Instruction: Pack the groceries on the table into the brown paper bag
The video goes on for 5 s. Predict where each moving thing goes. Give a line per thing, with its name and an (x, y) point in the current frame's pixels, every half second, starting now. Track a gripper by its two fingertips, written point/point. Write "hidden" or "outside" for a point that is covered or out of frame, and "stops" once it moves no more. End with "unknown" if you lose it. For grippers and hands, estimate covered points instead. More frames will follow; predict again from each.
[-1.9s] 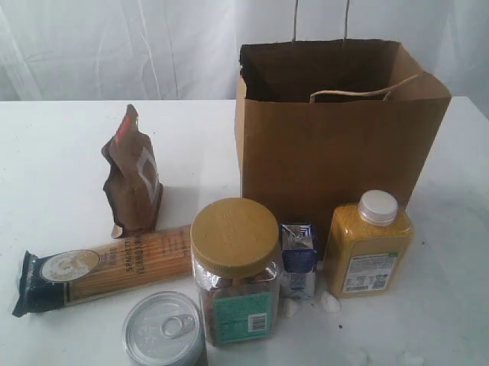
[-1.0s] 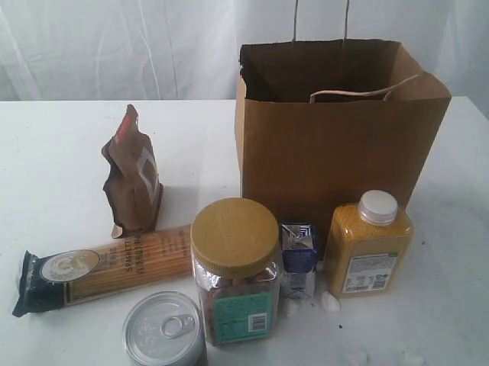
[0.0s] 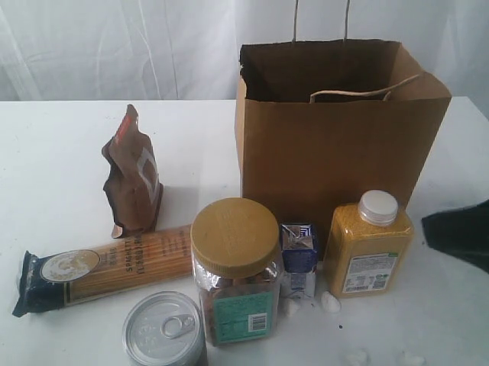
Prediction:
clear jar with gold lid: (236, 271) (236, 271) (236, 271) (236, 271) (236, 271) (236, 271) (236, 271) (236, 271) (236, 271) (228, 273) (216, 278)
clear can with silver pull-tab lid: (165, 339) (165, 339) (165, 339) (165, 339) (165, 339) (165, 339) (165, 339) (165, 339) (165, 339) (157, 344) (143, 353)
robot's right gripper: (430, 230)/outside (365, 262)/(422, 235) (297, 237)/(365, 215) (193, 234)/(278, 202) (191, 237)/(271, 199) (192, 241)/(281, 206) (187, 228)/(277, 200) (185, 236)/(273, 209) (187, 247)/(272, 216) (189, 257)/(272, 225) (189, 265)/(268, 236)

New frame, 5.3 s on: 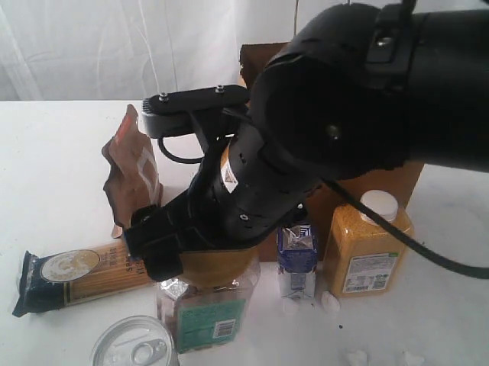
clear jar with gold lid: (208, 281) (171, 131) (248, 32) (356, 4) (364, 17) (326, 41) (306, 80) hidden hidden hidden hidden
brown paper bag: (336, 149) (336, 149) (336, 149) (336, 149) (336, 149) (336, 149) (329, 145) stops
robot's right gripper: (158, 262)/(244, 226) (115, 102)/(212, 56) outside outside outside outside (261, 17)/(340, 2) (253, 55)/(326, 43) (246, 81)/(315, 69) stops

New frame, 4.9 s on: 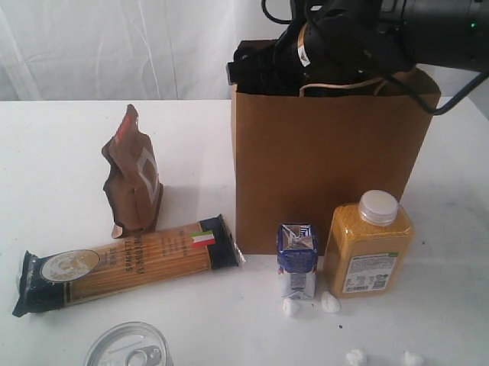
yellow bottle with white cap: (368, 246) (368, 246) (368, 246) (368, 246) (368, 246) (368, 246) (368, 246) (368, 246) (368, 246) (368, 246) (385, 265)
robot's right gripper: (248, 82)/(318, 71) (252, 73)/(328, 66) outside outside outside (456, 282)/outside (408, 289)/(421, 185) (377, 259)/(388, 172) (364, 251)/(373, 171) (359, 259)/(366, 187) (376, 269)/(400, 232)

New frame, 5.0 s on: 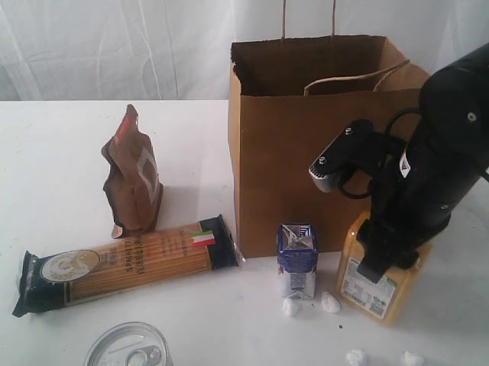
yellow bottle with white cap: (385, 265) (451, 274) (472, 241) (480, 127) (465, 28) (411, 24) (377, 46) (362, 83) (352, 99) (342, 104) (333, 103)
robot's right gripper: (376, 269)/(400, 232) (439, 264)/(481, 240) (461, 244)/outside outside outside outside (351, 5)/outside (340, 64)/(382, 50) (322, 83)/(364, 74) (314, 94)/(354, 85) (308, 94)/(346, 83)

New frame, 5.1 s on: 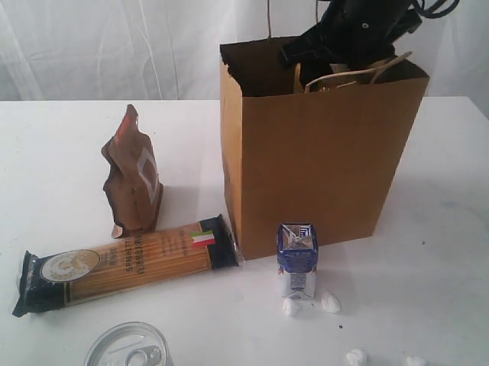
yellow bottle with white cap: (331, 103) (315, 122) (313, 122) hidden hidden hidden hidden hidden hidden hidden hidden
brown paper bag: (314, 141) (296, 139) stops
robot's right gripper: (303, 85)/(342, 73) (286, 107)/(323, 94) (282, 100)/(324, 85) (277, 88)/(332, 68) (301, 54)/(360, 32) outside outside (469, 193)/outside (346, 323)/(377, 240) outside/(280, 280) outside/(196, 279)

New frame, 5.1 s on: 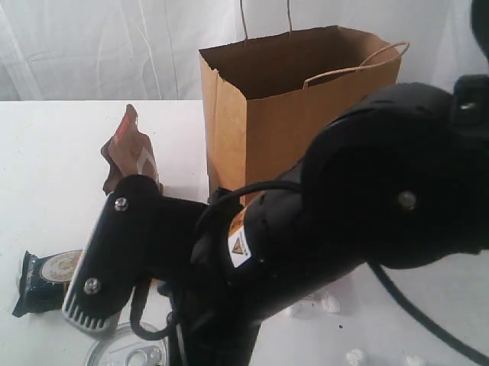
clear can with silver pull-tab lid: (129, 362) (129, 362) (129, 362) (129, 362) (129, 362) (109, 336) (176, 283) (244, 230) (275, 215) (315, 191) (367, 153)
robot's right gripper: outside/(174, 285) outside/(138, 325) outside/(132, 324) outside/(128, 333) outside/(134, 338) outside/(115, 276) (141, 317)/(173, 222) (210, 255)/(253, 169) (263, 231)/(318, 157) (274, 209)/(335, 138) (351, 136)/(422, 77)

